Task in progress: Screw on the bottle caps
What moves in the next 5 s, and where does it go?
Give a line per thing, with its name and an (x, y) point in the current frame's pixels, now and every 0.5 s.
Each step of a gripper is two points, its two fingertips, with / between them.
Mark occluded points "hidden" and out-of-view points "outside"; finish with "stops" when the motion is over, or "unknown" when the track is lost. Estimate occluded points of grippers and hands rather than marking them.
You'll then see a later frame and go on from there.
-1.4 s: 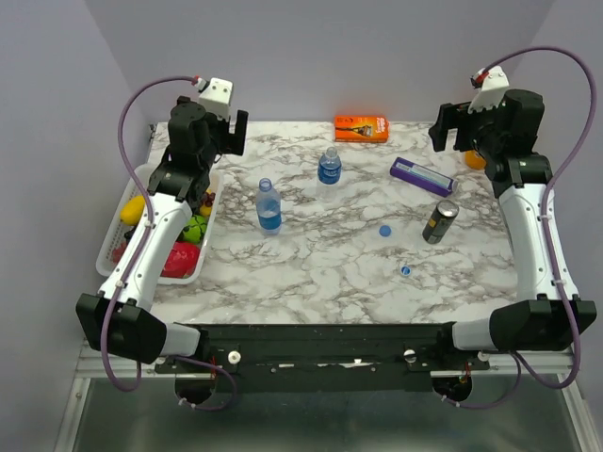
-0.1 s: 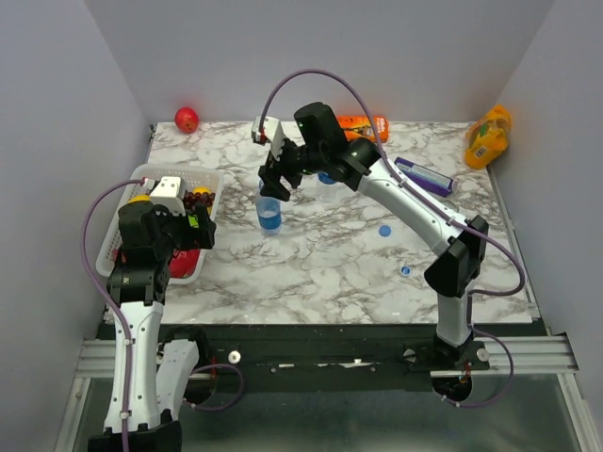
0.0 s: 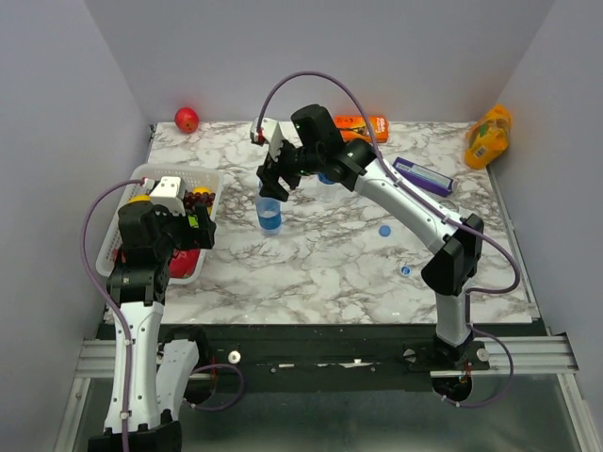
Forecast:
clear bottle with blue label: (269, 208) (271, 207) (274, 205) (279, 201) (285, 210) (284, 210) (276, 213) (269, 216) (267, 219) stops
robot's left gripper: (181, 221)/(214, 223) (185, 220)/(218, 223) (202, 215)/(231, 221) (253, 218)/(271, 237) (283, 216)/(296, 238) (291, 219)/(300, 237) (285, 218)/(294, 231) (269, 221)/(280, 235) (265, 229)/(276, 243) stops
robot's right gripper: (260, 194)/(268, 170) (257, 192)/(265, 175) (260, 186)/(262, 181) (275, 177)/(277, 170) (278, 188)/(279, 182) (278, 187)/(280, 181) (301, 183)/(309, 166) (373, 221)/(379, 204) (383, 231)/(386, 214) stops

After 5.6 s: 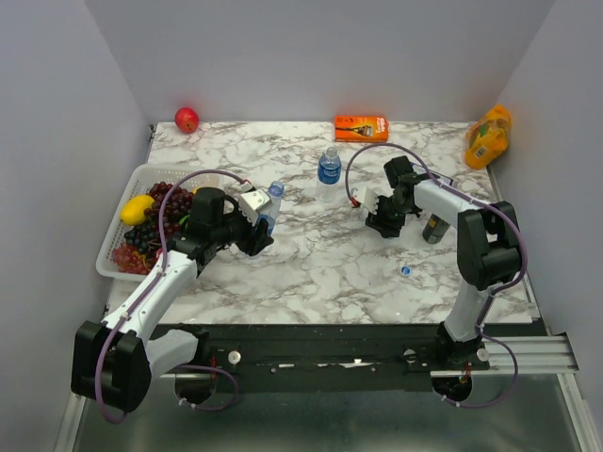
clear bottle with blue label: (267, 219) (267, 219) (266, 222) (266, 222) (269, 223) (281, 221) (278, 235) (277, 237) (282, 232) (284, 233) (272, 260)
blue bottle cap: hidden (390, 232) hidden hidden (374, 234) (343, 254) (335, 283) (332, 284) (337, 277) (341, 262) (339, 260)
robot's left gripper: (263, 227)/(274, 239) (263, 227)/(274, 239) (263, 230)/(274, 242) (263, 230)/(274, 242) (267, 234)/(278, 245) (283, 230)/(294, 239) (281, 248)/(292, 256) (280, 247)/(292, 254) (295, 253)/(305, 263) (279, 250)/(293, 253) (261, 280)/(285, 280)
robot's right gripper: (384, 236)/(386, 222) (385, 228)/(388, 216) (390, 239)/(391, 231) (390, 238)/(391, 236) (375, 238)/(375, 238) (346, 256)/(346, 256) (335, 285)/(335, 285) (333, 284)/(333, 284) (337, 284)/(337, 284) (342, 263)/(342, 263) (341, 261)/(341, 261)

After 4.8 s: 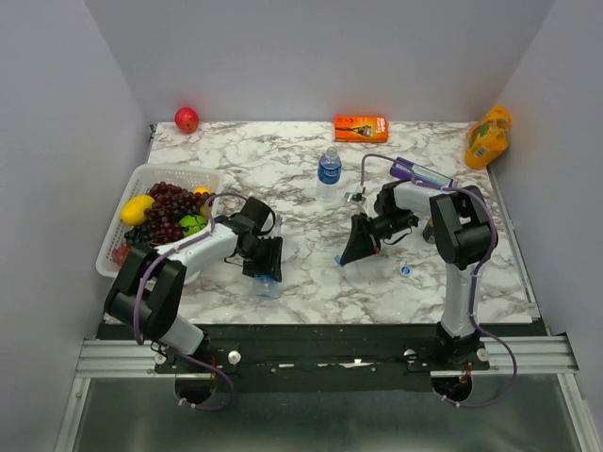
robot's left gripper: (266, 278)/(282, 279) (261, 258)/(286, 263) (332, 229)/(331, 255) (346, 249)/(338, 269) (346, 251)/(341, 264) (347, 250)/(342, 260) (333, 248)/(328, 266) (339, 241)/(336, 255) (341, 245)/(339, 254) (333, 251)/(332, 256) (338, 247)/(338, 250)
robot's right gripper: (341, 261)/(341, 261) (341, 260)/(341, 260) (342, 257)/(342, 257) (342, 256)/(342, 256) (343, 257)/(343, 257) (343, 257)/(343, 257) (341, 253)/(341, 253) (341, 252)/(341, 252) (340, 251)/(340, 251) (343, 244)/(334, 233) (357, 200)/(369, 175)

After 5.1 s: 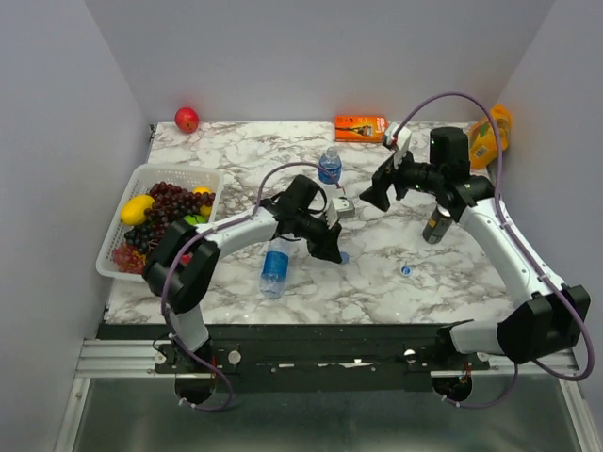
clear bottle with blue label: (275, 264) (275, 264) (275, 264) (275, 264) (275, 261) (278, 255) (314, 242) (323, 236) (323, 237) (324, 234) (293, 223)
blue bottle cap: (343, 257) (344, 279) (348, 273) stops
robot's left gripper: (341, 258)/(342, 260) (339, 277)/(343, 279) (332, 275)/(341, 280) (305, 231)/(327, 249) (252, 262)/(281, 266) (271, 268)/(286, 271) (305, 255)/(314, 268) (318, 246)/(327, 261) (324, 242)/(337, 266) (326, 245)/(335, 262) (285, 229)/(296, 245)
robot's right gripper: (360, 195)/(377, 171) (372, 202)/(396, 183) (373, 203)/(396, 184) (374, 204)/(398, 187) (375, 214)/(399, 200) (368, 223)/(388, 207) (342, 221)/(352, 212) (334, 219)/(338, 211) (335, 215)/(337, 210) (335, 218)/(340, 207) (349, 254)/(350, 231)

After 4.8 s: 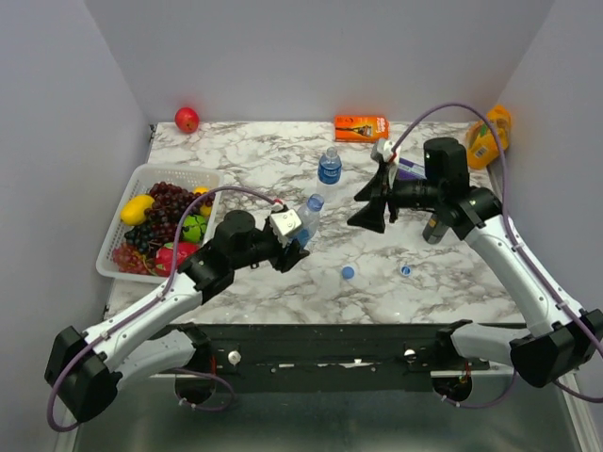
clear bottle with blue label: (304, 226) (277, 220) (267, 220) (267, 221) (267, 221) (277, 233) (299, 256) (313, 259) (316, 258) (313, 255) (310, 252)
blue bottle cap: (348, 273) hidden hidden hidden hidden hidden hidden (344, 245) (336, 242) (331, 240) (327, 238)
robot's left gripper: (300, 235)/(310, 252) (270, 228)/(282, 243) (265, 231)/(276, 245) (265, 233)/(276, 247) (264, 233)/(276, 247) (266, 235)/(277, 249) (300, 263)/(304, 280) (314, 261)/(317, 279) (318, 257)/(321, 275) (315, 257)/(318, 275) (309, 253)/(314, 270)
robot's right gripper: (347, 220)/(353, 199) (349, 286)/(343, 264) (349, 280)/(343, 263) (348, 279)/(344, 265) (347, 280)/(344, 269) (348, 279)/(344, 270) (350, 256)/(348, 244) (344, 252)/(341, 240) (335, 248)/(331, 236) (333, 249)/(329, 237) (329, 246)/(327, 235)

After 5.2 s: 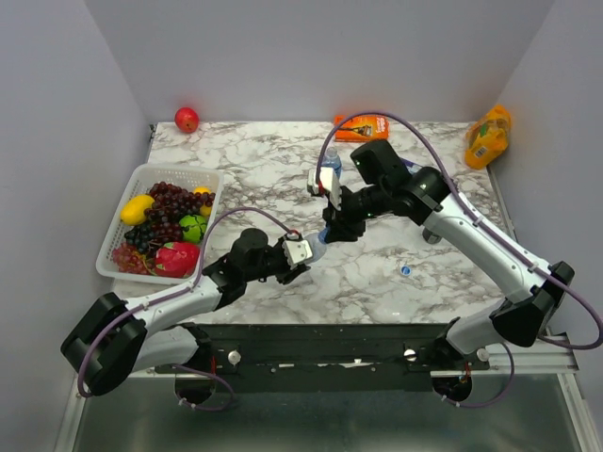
clear bottle with blue label: (309, 250) (310, 246) (311, 242) (312, 249) (314, 260) (313, 263) (313, 264) (313, 264) (307, 256) (302, 246) (302, 243)
blue bottle cap: (325, 234) (324, 228) (323, 222) (327, 231) (333, 248) (332, 255) (332, 257) (332, 256) (324, 245) (318, 231) (315, 227)
robot's left gripper: (306, 251)/(312, 267) (301, 252)/(309, 266) (306, 247)/(314, 261) (310, 256)/(316, 271) (310, 261)/(312, 279) (309, 264)/(310, 281) (309, 265)/(309, 282) (309, 264)/(309, 281) (301, 257)/(305, 273) (292, 247)/(299, 262) (294, 246)/(303, 260)
robot's right gripper: (325, 240)/(326, 230) (319, 230)/(325, 224) (312, 212)/(320, 204) (319, 221)/(323, 197) (353, 261)/(338, 233) (347, 272)/(333, 252) (339, 266)/(330, 253) (338, 263)/(331, 252) (325, 250)/(322, 239) (316, 234)/(318, 225) (312, 233)/(315, 221)

